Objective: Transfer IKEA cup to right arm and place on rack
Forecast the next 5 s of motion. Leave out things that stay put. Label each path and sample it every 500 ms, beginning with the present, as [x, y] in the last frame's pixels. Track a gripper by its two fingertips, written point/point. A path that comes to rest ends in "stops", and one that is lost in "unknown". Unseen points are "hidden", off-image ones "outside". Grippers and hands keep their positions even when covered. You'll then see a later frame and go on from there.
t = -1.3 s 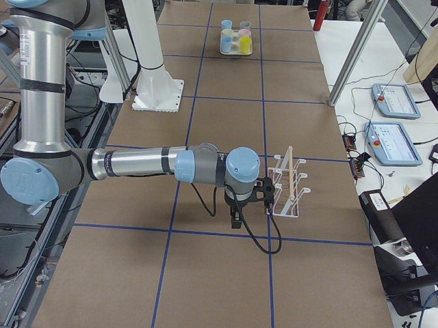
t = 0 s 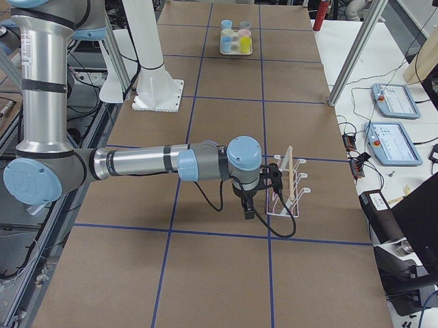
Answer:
robot's left gripper: outside [255, 1]/[252, 4] [254, 4]/[249, 6] [254, 4]/[252, 8] [253, 12]/[252, 17] [249, 20]/[247, 24] [248, 22]/[247, 25] [248, 23]/[247, 24] [247, 23]/[246, 24] stops
robot's right gripper: [244, 189]/[248, 213] [257, 169]/[264, 191] [264, 156]/[272, 178] [264, 152]/[270, 173] [265, 147]/[268, 169] stops

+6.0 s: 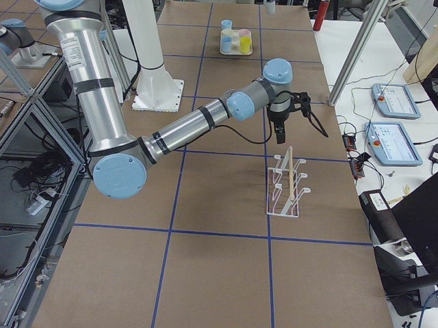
grey cup: [270, 7] [273, 18] [277, 29] [279, 34] [279, 34] [280, 34] [277, 37] [275, 40] [273, 41] [272, 43] [271, 44]
robot's left gripper: [268, 1]/[268, 1] [275, 6]/[275, 6] [275, 26]/[275, 26] [273, 40]/[273, 39] [271, 41]/[271, 41] [272, 39]/[272, 38] [268, 42]/[268, 41] [265, 43]/[266, 43] [263, 45]/[263, 44] stops
robot's right gripper: [276, 123]/[279, 142] [282, 89]/[281, 108] [280, 71]/[276, 90] [275, 57]/[270, 77] [273, 42]/[267, 61] [274, 35]/[267, 54] stops

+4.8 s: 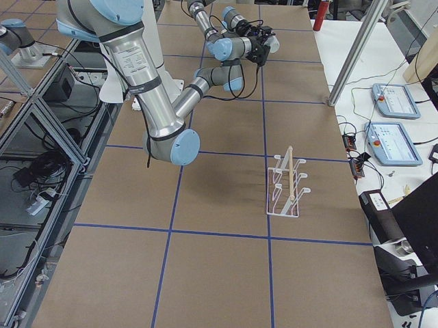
grey cup: [271, 44] [270, 45] [270, 45] [272, 44] [274, 45] [280, 67] [287, 88] [294, 110] [290, 133] [286, 156] [283, 170]
robot's left gripper: [262, 46]/[262, 45] [260, 47]/[261, 46] [259, 47]/[260, 47] [259, 49]/[260, 48] [254, 54]/[264, 43] [253, 54]/[266, 39] [256, 57]/[266, 41] [258, 62]/[264, 49] stops
robot's right gripper: [273, 34]/[267, 53] [274, 34]/[267, 53] [274, 35]/[267, 53] [275, 37]/[269, 51] [280, 37]/[274, 50] [292, 48]/[286, 62] [301, 74]/[297, 90] [301, 101]/[300, 116] [295, 134]/[297, 146] [292, 151]/[295, 164] [291, 162]/[294, 175]

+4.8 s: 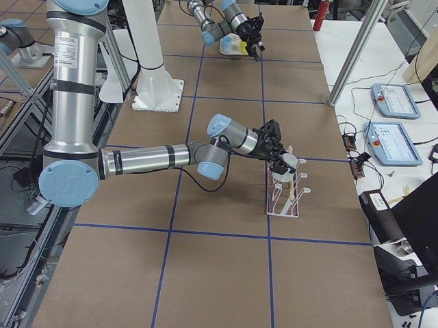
grey cup: [284, 167] [282, 173] [281, 177] [281, 180] [281, 182] [280, 184] [278, 187] [277, 190] stops
robot's left gripper: [259, 60]/[263, 50] [259, 60]/[263, 51] [259, 60]/[263, 51] [259, 61]/[263, 51] [259, 61]/[263, 51] [258, 61]/[263, 52] [258, 61]/[262, 52] [258, 61]/[262, 52] [257, 62]/[261, 53] [256, 55]/[259, 46] [253, 38]/[255, 33]
robot's right gripper: [292, 158]/[295, 170] [289, 164]/[292, 177] [288, 167]/[290, 180] [288, 169]/[290, 182] [288, 172]/[290, 186] [288, 174]/[290, 187] [287, 177]/[289, 190] [286, 177]/[288, 190] [285, 172]/[288, 190] [280, 154]/[284, 172] [276, 131]/[278, 151]

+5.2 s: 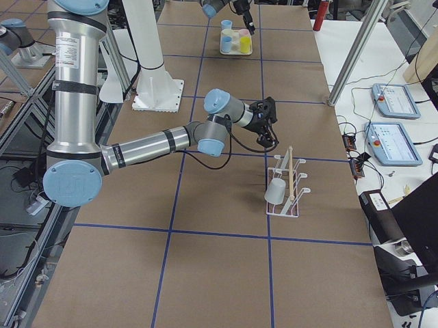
pink cup: [244, 36] [244, 36] [244, 36] [244, 36] [244, 36] [244, 36] [244, 36] [244, 36] [244, 35] [245, 32] [257, 21]
robot's left gripper: [253, 34]/[253, 31] [251, 23]/[249, 24] [248, 16]/[244, 20] [248, 17]/[244, 23] [251, 22]/[247, 28] [251, 23]/[246, 30] [249, 27]/[244, 33] [248, 30]/[244, 35] [247, 32]/[245, 33] [247, 27]/[247, 27] [258, 14]/[258, 14]
robot's right gripper: [276, 122]/[277, 142] [276, 96]/[275, 117] [274, 76]/[270, 97] [273, 66]/[269, 87] stops

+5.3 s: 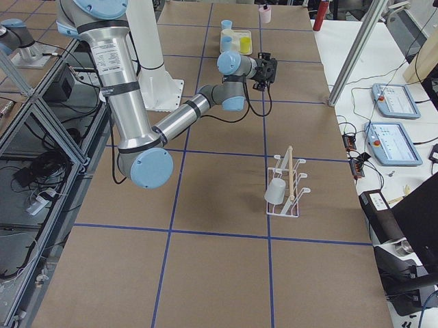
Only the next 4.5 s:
pink cup: [265, 14] [271, 10] [271, 10] [271, 12] [269, 22] [267, 31] [267, 36] [265, 41] [263, 46] [261, 49]
robot's left gripper: [265, 9]/[265, 9] [273, 3]/[273, 3] [272, 5]/[272, 5] [267, 14]/[267, 14] [261, 24]/[262, 24] [261, 36]/[261, 35] [262, 41]/[262, 40] [258, 46]/[258, 45] [256, 50]/[256, 50] [253, 52]/[253, 52]
robot's right gripper: [272, 64]/[268, 84] [271, 61]/[267, 81] [270, 55]/[266, 76] [270, 48]/[266, 69] [265, 41]/[260, 61] [262, 36]/[257, 55] [261, 37]/[255, 55] [261, 38]/[256, 57] [263, 42]/[257, 60] [263, 42]/[257, 60]

